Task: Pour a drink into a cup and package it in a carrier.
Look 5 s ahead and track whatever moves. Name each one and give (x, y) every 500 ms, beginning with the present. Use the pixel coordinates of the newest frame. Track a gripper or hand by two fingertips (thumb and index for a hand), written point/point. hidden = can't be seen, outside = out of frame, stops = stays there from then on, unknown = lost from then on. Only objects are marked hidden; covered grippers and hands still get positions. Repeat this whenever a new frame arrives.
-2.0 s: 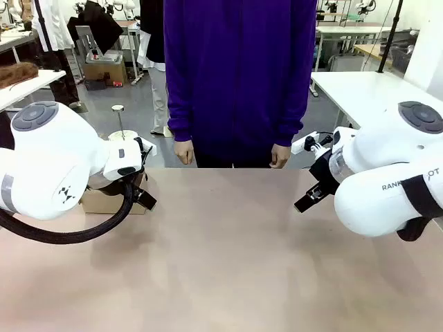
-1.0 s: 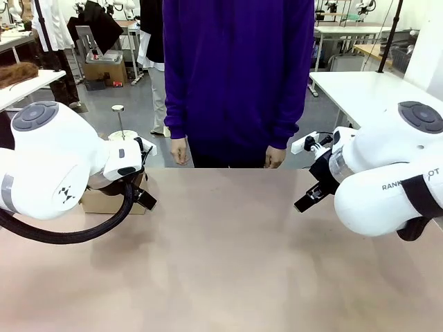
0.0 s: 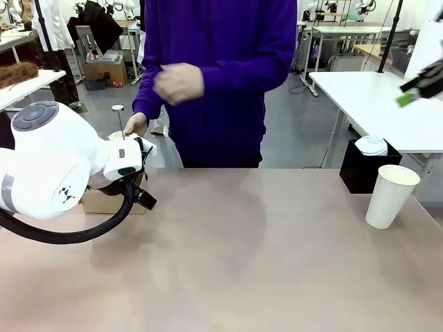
white paper cup: (390, 196) (390, 196) (390, 196) (390, 196) (390, 196) (390, 196) (390, 196) (389, 196) (387, 195) (383, 194) (377, 188)
glass French press: (127, 156) (127, 156) (127, 156) (127, 156) (127, 156) (127, 156) (127, 156) (127, 156) (130, 154) (142, 141) (152, 111)
hand on the left: (125, 132)/(132, 139) (126, 131)/(133, 140) (127, 131)/(133, 140) (128, 131)/(134, 140) (130, 132)/(136, 140) (132, 132)/(137, 140) (133, 133)/(138, 141) (133, 133)/(138, 141) (136, 131)/(141, 140) (144, 120)/(148, 129) (149, 90)/(151, 101)
hand on the right: (161, 67)/(154, 84) (109, 106)/(97, 110) (102, 118)/(88, 120) (105, 123)/(91, 124) (108, 129)/(94, 129) (111, 134)/(98, 133) (112, 136)/(99, 134) (112, 136)/(99, 134) (113, 134)/(100, 132) (126, 118)/(113, 118) (143, 86)/(130, 87)
robot's right gripper: (401, 92)/(396, 103) (441, 116)/outside (440, 119)/(442, 131) outside (439, 175)/outside (422, 183)/(429, 199) (408, 186)/(413, 202) (397, 185)/(398, 198) (383, 185)/(383, 198) (372, 186)/(371, 197) (371, 185)/(370, 196)

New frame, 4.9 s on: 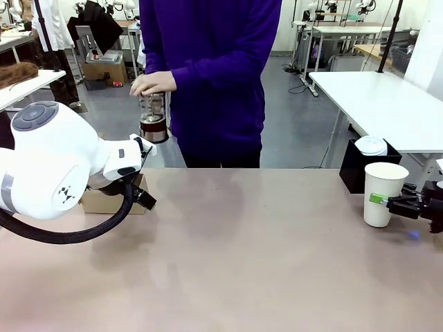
white paper cup: (382, 194) (357, 165) (313, 150) (284, 154) (280, 157) stops
glass French press: (153, 116) (147, 91) (148, 88) (179, 95) (220, 106) (249, 118) (250, 120) (250, 122) (252, 121) (255, 120) (257, 119)
hand on the left: (151, 95)/(153, 106) (142, 70)/(145, 82) (143, 65)/(146, 78) (174, 68)/(173, 84) (213, 78)/(210, 92) (243, 92)/(239, 103) (254, 97)/(248, 105) (260, 100)/(255, 106) (264, 100)/(260, 106) (268, 96)/(265, 104) (271, 94)/(269, 103)
hand on the right: (143, 92)/(131, 93) (142, 64)/(128, 59) (148, 59)/(134, 52) (183, 65)/(171, 60) (222, 70)/(222, 73) (250, 77)/(265, 90) (259, 86)/(276, 102) (261, 89)/(280, 108) (262, 89)/(282, 109) (265, 90)/(285, 110) (267, 90)/(286, 111)
robot's right gripper: (371, 186)/(370, 196) (360, 158)/(357, 166) (299, 141)/(291, 146) (276, 148)/(266, 154) stops

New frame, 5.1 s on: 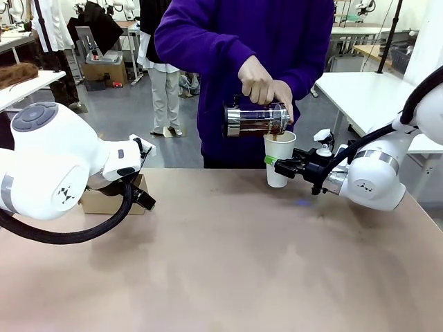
glass French press: (257, 119) (255, 120) (250, 123) (245, 128) (175, 133) (125, 154) stops
hand on the left: (272, 93)/(269, 102) (270, 94)/(267, 103) (256, 97)/(252, 107) (233, 104)/(229, 116) (171, 101)/(167, 116) (132, 128)/(134, 137) (127, 128)/(132, 137) (155, 149)/(155, 157) (185, 165)/(180, 169) (201, 163)/(197, 167) (216, 162)/(213, 165)
hand on the right: (268, 91)/(287, 111) (266, 90)/(285, 111) (255, 88)/(272, 106) (234, 86)/(247, 97) (176, 93)/(168, 102) (127, 124)/(116, 127) (132, 127)/(119, 127) (236, 129)/(239, 141) (280, 135)/(284, 143) (315, 135)/(323, 141) (351, 136)/(361, 139)

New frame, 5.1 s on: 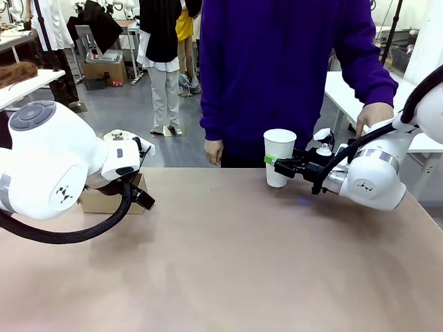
white plastic lid: hidden hidden (348, 109) (290, 130) (280, 136) (283, 138) (284, 142) (282, 138) stops
hand on the left: (219, 161)/(217, 165) (225, 160)/(224, 165) (237, 156)/(238, 169) (259, 146)/(264, 182) (264, 143)/(269, 183) (266, 142)/(268, 181) (268, 143)/(269, 181) (267, 144)/(265, 183) (267, 144)/(268, 181) (267, 145)/(269, 182) (253, 147)/(253, 176)
hand on the right: (358, 136)/(369, 139) (354, 112)/(374, 117) (332, 104)/(350, 113) (282, 122)/(283, 133) (269, 129)/(269, 139) (263, 136)/(267, 142) (266, 135)/(267, 147) (264, 136)/(272, 144) (264, 136)/(276, 146) (264, 138)/(273, 147) (281, 99)/(289, 109)

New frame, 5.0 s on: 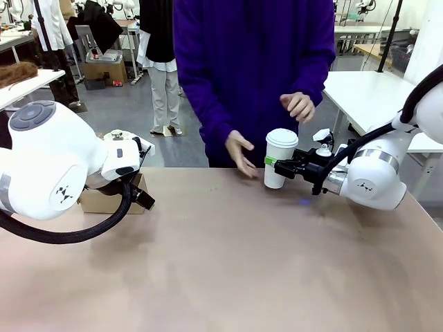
white paper cup: (278, 160) (278, 160) (288, 142) (300, 120) (312, 101) (322, 85) (329, 75) stops
glass French press: (125, 156) (125, 156) (143, 153) (167, 148) hidden hidden hidden hidden (365, 62) hidden hidden
white plastic lid: (282, 138) (282, 138) (292, 117) (305, 92) (317, 69) (329, 48) (336, 35) stops
hand on the left: (253, 147)/(253, 176) (190, 158)/(189, 166) (178, 144)/(173, 150) (177, 125)/(170, 131) (214, 105)/(208, 113) (276, 86)/(275, 94) (314, 75)/(316, 83) outside outside outside outside
hand on the right: (281, 99)/(289, 109) (286, 123)/(289, 130) (287, 134)/(288, 140) (286, 143)/(286, 148) outside outside outside outside outside outside outside
robot's left gripper: (152, 207)/(128, 192) (152, 207)/(128, 192) (152, 207)/(128, 192) (152, 207)/(128, 192) (152, 207)/(129, 192) (152, 207)/(129, 192) (152, 207)/(129, 192) (152, 207)/(129, 192) (146, 188)/(119, 175) (129, 139)/(94, 131) (120, 129)/(87, 126)
robot's right gripper: (276, 152)/(266, 159) (276, 152)/(266, 159) (276, 152)/(266, 159) (289, 126)/(279, 133) (313, 75)/(307, 81) (316, 69)/(310, 74) stops

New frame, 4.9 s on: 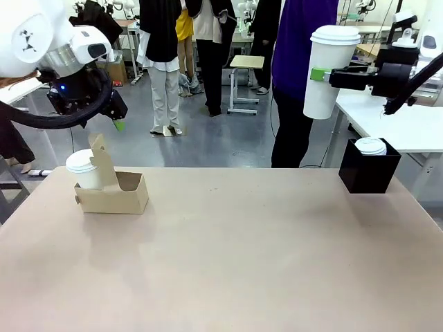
cardboard cup carrier: (112, 187) (112, 187) (112, 187) (112, 187) (111, 187) (112, 185) (128, 181) (171, 211) (200, 226) (212, 232) (215, 235)
white lidded cup: (89, 178) (89, 178) (89, 178) (89, 178) (89, 178) (89, 175) (102, 171) (146, 200) (176, 217) (189, 222) (192, 225)
hand on the left: outside outside outside outside (257, 98)/(253, 101) (228, 99)/(226, 102) (197, 102)/(195, 104) (202, 108)/(199, 110) outside outside outside
hand on the right: outside outside outside (342, 91)/(349, 94) (300, 95)/(300, 99) (296, 101)/(298, 104) (263, 103)/(265, 106) (270, 109)/(272, 112) (273, 121)/(274, 124) (266, 123)/(268, 127) (261, 122)/(263, 125)
robot's left gripper: (121, 127)/(87, 124) (116, 132)/(82, 130) (106, 141)/(95, 141) (103, 145)/(100, 145) (102, 147)/(102, 147) (103, 145)/(102, 145) (119, 133)/(118, 133) (166, 162)/(165, 162) (197, 179)/(196, 179) (213, 187)/(212, 187) (219, 193)/(218, 193)

